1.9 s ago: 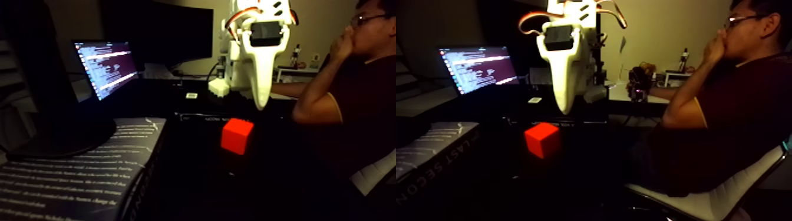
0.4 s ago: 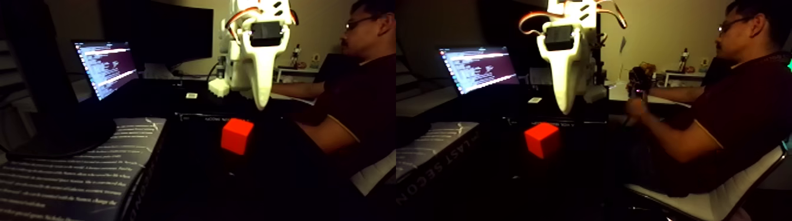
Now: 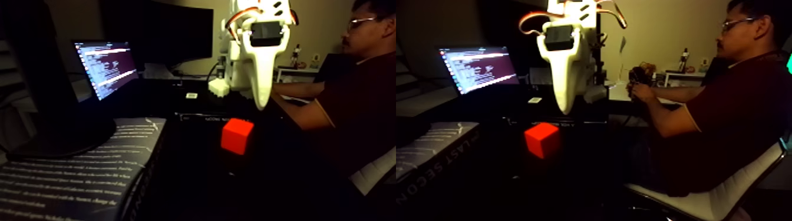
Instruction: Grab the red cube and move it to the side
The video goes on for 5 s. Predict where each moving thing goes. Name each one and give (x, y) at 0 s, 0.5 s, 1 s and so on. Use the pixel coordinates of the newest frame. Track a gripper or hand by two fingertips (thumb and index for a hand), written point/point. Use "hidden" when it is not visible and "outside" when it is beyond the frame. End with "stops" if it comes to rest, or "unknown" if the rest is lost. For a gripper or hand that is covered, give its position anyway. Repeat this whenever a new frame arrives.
white robot gripper: (261, 105)/(262, 109) (261, 105)/(262, 109) (260, 105)/(261, 109) (254, 94)/(260, 97) (249, 84)/(260, 85) (236, 102)/(264, 110) (226, 107)/(265, 121) (224, 120)/(261, 135) (223, 131)/(255, 146) (223, 131)/(255, 146) (222, 131)/(245, 142)
hand on the left: (261, 84)/(254, 84) (261, 84)/(254, 84) (261, 75)/(254, 74) (259, 70)/(251, 69) (256, 65)/(249, 63) (255, 62)/(247, 60) stops

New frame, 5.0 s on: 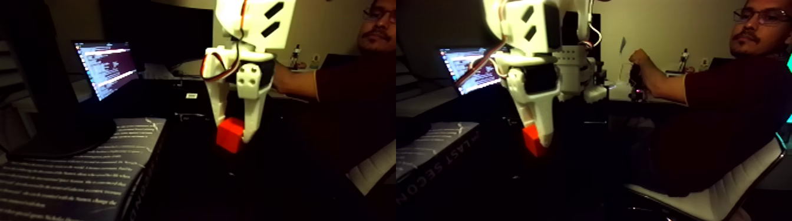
red cube: (230, 135) (231, 121) (222, 78) (150, 49) (134, 94) (124, 118) (127, 123) stops
white robot gripper: (222, 131)/(245, 142) (223, 117)/(247, 128) (214, 72)/(236, 83) (153, 47)/(146, 52) (136, 94)/(128, 100) (125, 120)/(116, 128) (127, 126)/(120, 139) (127, 117)/(122, 126) (159, 50)/(181, 48) (285, 9)/(316, 28) (285, 79)/(296, 82)
hand on the left: (254, 56)/(246, 56) (253, 57)/(246, 57) (253, 56)/(247, 56) (256, 51)/(250, 52) (256, 51)/(250, 52) (256, 51)/(250, 52) (256, 51)/(250, 52) (256, 52)/(250, 53) (256, 54)/(250, 55) (263, 60)/(256, 60) (264, 74)/(256, 74)

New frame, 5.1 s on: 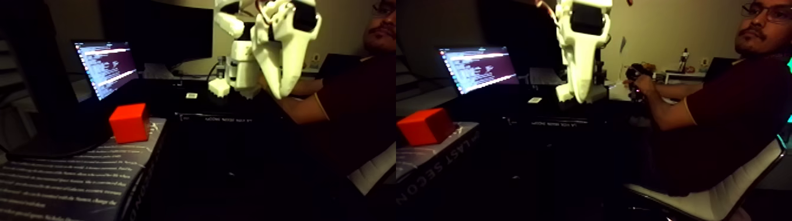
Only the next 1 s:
white robot gripper: (277, 98)/(283, 96) (268, 104)/(271, 106) (265, 106)/(266, 110)

